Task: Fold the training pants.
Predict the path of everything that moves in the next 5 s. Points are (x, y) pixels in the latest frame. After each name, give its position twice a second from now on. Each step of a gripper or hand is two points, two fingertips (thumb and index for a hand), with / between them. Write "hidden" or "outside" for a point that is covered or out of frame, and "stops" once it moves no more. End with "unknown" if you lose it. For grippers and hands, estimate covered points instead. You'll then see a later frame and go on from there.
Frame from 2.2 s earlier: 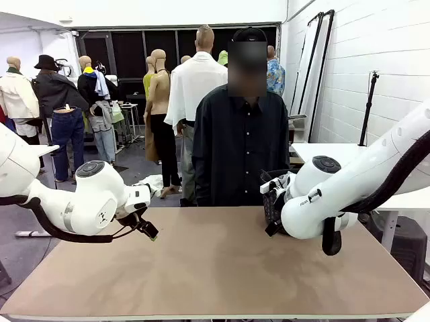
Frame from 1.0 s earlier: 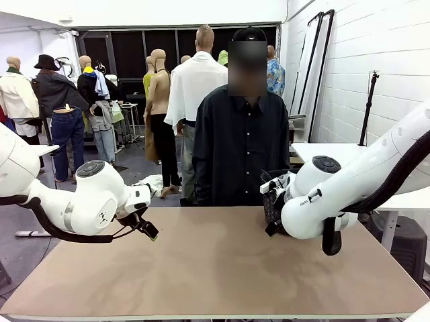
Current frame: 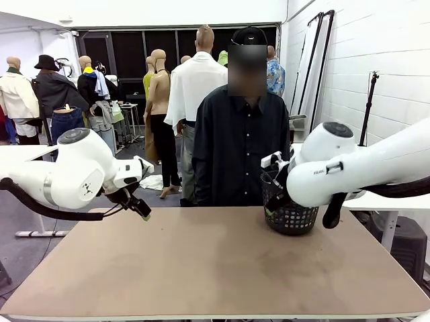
gray training pants: (293, 203) (293, 203) (293, 203) (293, 203) (293, 203) (289, 166) (270, 103) (226, 136) (209, 156) (209, 167) (209, 176)
hand on the left: outside outside (240, 174)/(232, 187) (283, 162)/(294, 164) (298, 189)/(304, 192) (285, 153)/(284, 160) (248, 88)/(250, 97) (211, 108)/(212, 113) (200, 117)/(200, 121) (205, 119)/(205, 124) (206, 125)/(206, 130)
hand on the right: outside outside outside outside outside outside outside (236, 152)/(230, 172) (233, 141)/(228, 157) (226, 123)/(225, 134) (222, 110)/(223, 116)
robot's left gripper: (147, 219)/(129, 208) (143, 206)/(125, 195) (138, 200)/(119, 189) (137, 195)/(118, 184) stops
robot's right gripper: (287, 202)/(269, 213) (291, 184)/(272, 196) (294, 178)/(275, 189) stops

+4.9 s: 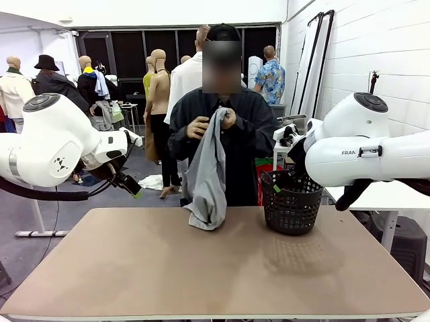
gray training pants: (208, 176) (212, 176) (212, 176) (209, 184) (211, 190) (211, 183) (201, 147) (193, 116) (193, 111) (193, 105) (194, 103)
hand on the left: (209, 120)/(209, 125) (193, 143)/(195, 150) (205, 121)/(203, 128) (204, 125)/(208, 131) (194, 129)/(195, 137) (177, 121)/(177, 130) (167, 70)/(166, 78) (159, 29)/(157, 36) outside outside outside
hand on the right: (221, 108)/(222, 115) (226, 116)/(228, 120) (206, 123)/(206, 128) (216, 141)/(210, 147) (236, 168)/(232, 176) (246, 135)/(244, 143) (242, 75)/(243, 83) (238, 25)/(241, 32) (237, 16)/(237, 22) (236, 7)/(234, 12) (236, 3)/(233, 7)

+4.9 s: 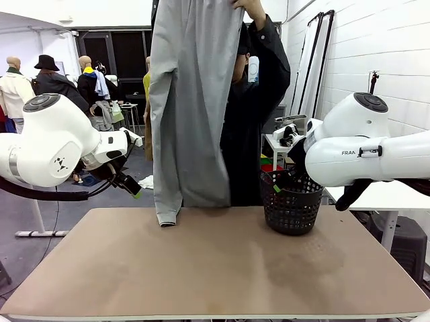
gray training pants: (192, 101) (199, 112) (206, 123) (210, 146) (215, 160) (221, 161) (223, 161) (221, 161) (212, 153) (204, 146) (200, 141)
hand on the left: outside outside (154, 15)/(153, 31) (173, 57)/(177, 60) (187, 85)/(194, 81) (194, 93)/(201, 91) (201, 95)/(207, 96) (208, 86)/(211, 94) (214, 68)/(213, 79) (216, 56)/(210, 66) (206, 50)/(199, 60)
hand on the right: (234, 0)/(232, 3) (244, 16)/(238, 21) (253, 32)/(244, 39) (233, 65)/(226, 71) (222, 86)/(216, 91) (224, 87)/(218, 91) (225, 88)/(219, 91) (224, 90)/(217, 94) (229, 117)/(225, 122) (231, 147)/(229, 153) (231, 158)/(230, 164)

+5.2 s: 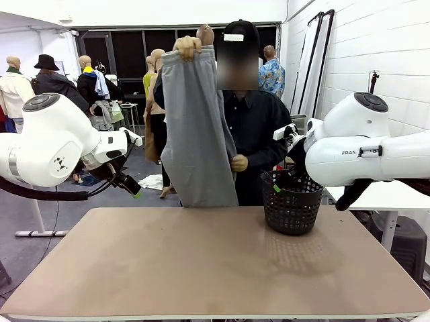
gray training pants: (198, 140) (200, 142) (203, 149) (211, 153) (219, 156) (220, 150) (217, 146) (214, 145) (214, 154) (210, 150) (205, 145)
hand on the left: (200, 48)/(193, 59) (208, 50)/(202, 62) (220, 56)/(215, 71) (217, 67)/(213, 77) (209, 75)/(211, 82) (198, 69)/(200, 79) (198, 59)/(197, 71) (203, 53)/(202, 64) (217, 73)/(212, 84) (214, 68)/(212, 77) (211, 62)/(212, 69)
hand on the right: (232, 158)/(230, 164) (237, 165)/(232, 171) (233, 115)/(226, 123) (232, 83)/(225, 87) (237, 79)/(233, 85) (239, 67)/(235, 77) (238, 59)/(232, 70) (238, 56)/(229, 67) (222, 70)/(217, 73) (238, 85)/(236, 90) (254, 100)/(255, 108)

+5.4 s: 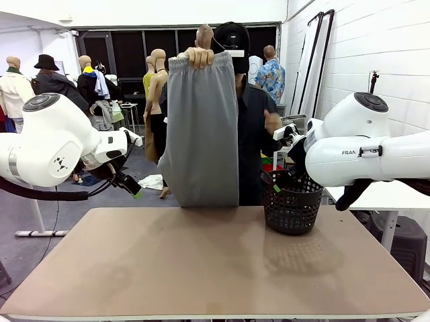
gray training pants: (201, 142) (206, 141) (212, 151) (213, 160) (213, 166) (214, 169) (215, 168) stops
hand on the left: (209, 58)/(212, 64) (215, 60)/(217, 69) (220, 79)/(222, 89) (221, 97)/(223, 107) (220, 108)/(222, 119) (221, 114)/(223, 125) (223, 112)/(225, 124) (224, 112)/(226, 124) (228, 112)/(230, 125) (228, 115)/(230, 127) (228, 116)/(230, 128)
robot's left gripper: (138, 196)/(118, 185) (138, 196)/(118, 185) (138, 196)/(118, 185) (138, 196)/(118, 185) (137, 197)/(120, 183) (135, 204)/(128, 185) (132, 207)/(131, 187) (131, 208)/(133, 188) (137, 206)/(143, 187) (152, 204)/(158, 184) (155, 203)/(160, 184)
robot's right gripper: (296, 178)/(276, 189) (296, 178)/(277, 189) (296, 178)/(276, 189) (296, 178)/(277, 189) (294, 173)/(277, 186) (289, 168)/(278, 187) (287, 168)/(279, 187) (283, 169)/(277, 189) (266, 171)/(266, 191) (259, 169)/(257, 187) (258, 170)/(255, 187)

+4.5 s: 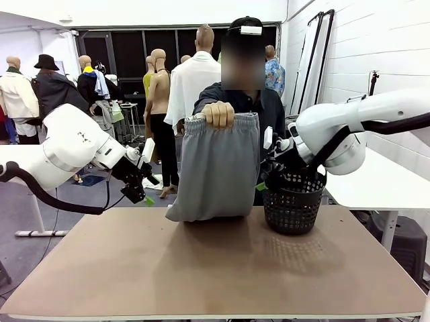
hand on the left: (228, 115)/(230, 127) (228, 116)/(230, 128) (228, 117)/(230, 129) (228, 117)/(230, 129) (228, 115)/(230, 129) (228, 113)/(230, 129) (228, 111)/(230, 129) (230, 114)/(231, 129) (232, 112)/(231, 128) (234, 105)/(230, 125) (236, 99)/(229, 122)
robot's left gripper: (152, 204)/(158, 184) (155, 203)/(160, 184) (166, 200)/(170, 181) (178, 196)/(180, 177) (186, 192)/(186, 174) (189, 186)/(188, 168) (193, 175)/(193, 157) (195, 166)/(195, 150) (200, 166)/(201, 149) (204, 163)/(204, 147) (210, 161)/(210, 146)
robot's right gripper: (259, 169)/(257, 187) (258, 170)/(255, 187) (255, 170)/(252, 187) (252, 170)/(251, 186) (251, 170)/(250, 186) (245, 164)/(245, 180) (242, 159)/(241, 175) (240, 152)/(240, 168) (239, 146)/(238, 161) (236, 146)/(236, 161) (235, 142)/(235, 157)

